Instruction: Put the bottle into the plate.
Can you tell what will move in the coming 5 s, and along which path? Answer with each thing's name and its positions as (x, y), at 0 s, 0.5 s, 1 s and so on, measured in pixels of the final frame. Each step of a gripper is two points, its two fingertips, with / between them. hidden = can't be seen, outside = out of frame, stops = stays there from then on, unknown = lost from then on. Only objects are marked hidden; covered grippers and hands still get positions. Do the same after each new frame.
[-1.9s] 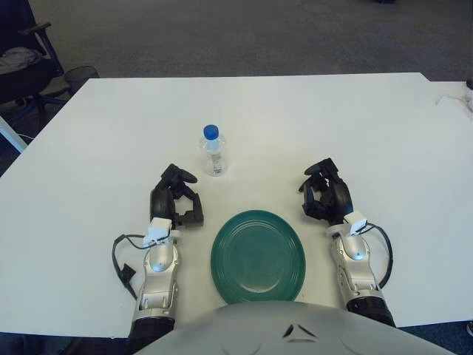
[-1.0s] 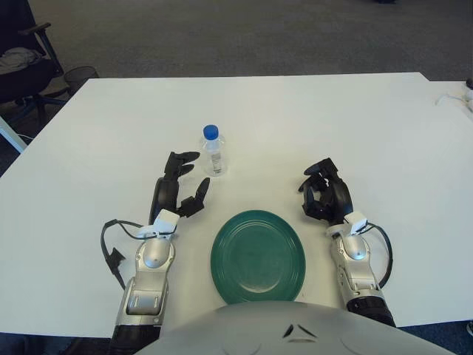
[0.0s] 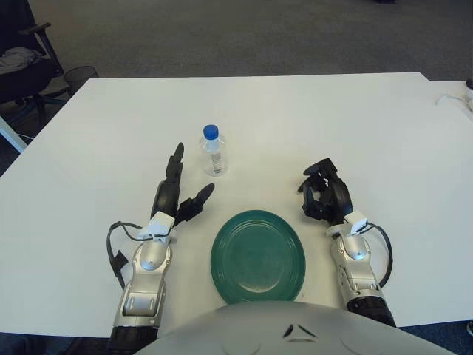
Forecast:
clear plastic bottle with blue cap: (214, 152) (214, 152) (214, 152) (214, 152) (214, 152) (214, 152) (214, 152) (218, 151) (224, 149) (230, 147) (228, 145)
left gripper: (214, 183)/(182, 143) (209, 176)/(183, 140) (212, 162)/(183, 133) (219, 158)/(186, 130) (226, 159)/(190, 127) (229, 162)/(193, 126) (230, 164)/(196, 127) (235, 162)/(202, 127) (241, 159)/(209, 127) (247, 155)/(216, 127) (246, 153)/(215, 126)

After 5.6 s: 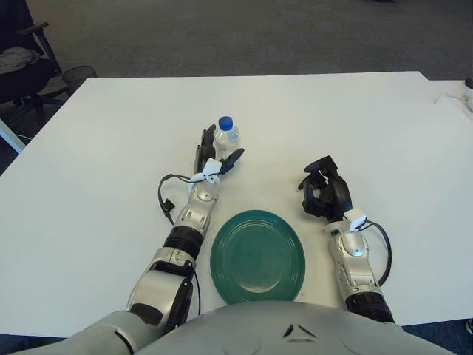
clear plastic bottle with blue cap: (227, 142) (225, 143) (233, 146) (234, 147) (234, 147) (234, 134) (248, 167) (257, 201) (263, 221) (274, 229) (273, 220)
left gripper: (244, 149)/(215, 125) (236, 150)/(223, 131) (242, 154)/(233, 135) (244, 155)/(234, 136) (242, 154)/(234, 135) (241, 146)/(237, 118) (238, 187)/(263, 148) (240, 213)/(277, 183) (249, 220)/(285, 205) (259, 227)/(295, 217) (262, 218)/(293, 206)

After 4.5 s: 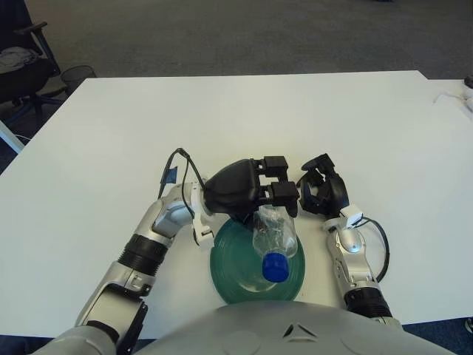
clear plastic bottle with blue cap: (274, 229) (273, 220) (275, 231) (276, 242) (276, 256) (274, 270) (272, 273) (273, 270) (274, 267) stops
left gripper: (259, 227)/(295, 217) (262, 218)/(293, 206) (259, 224)/(299, 200) (256, 230)/(306, 194) (252, 232)/(309, 189) (249, 231)/(308, 187) (250, 226)/(303, 176) (244, 183)/(265, 125) (205, 124)/(191, 80) (178, 128)/(169, 109) (191, 147)/(192, 139)

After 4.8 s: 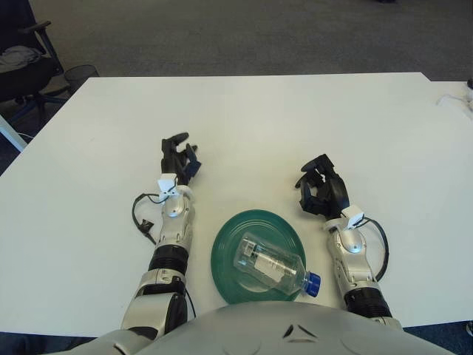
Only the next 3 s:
left gripper: (188, 144)/(188, 135) (196, 152)/(196, 146) (202, 160)/(203, 155) (206, 161)/(208, 155) (209, 160)/(211, 155) (212, 159)/(214, 154) (214, 158)/(216, 153)

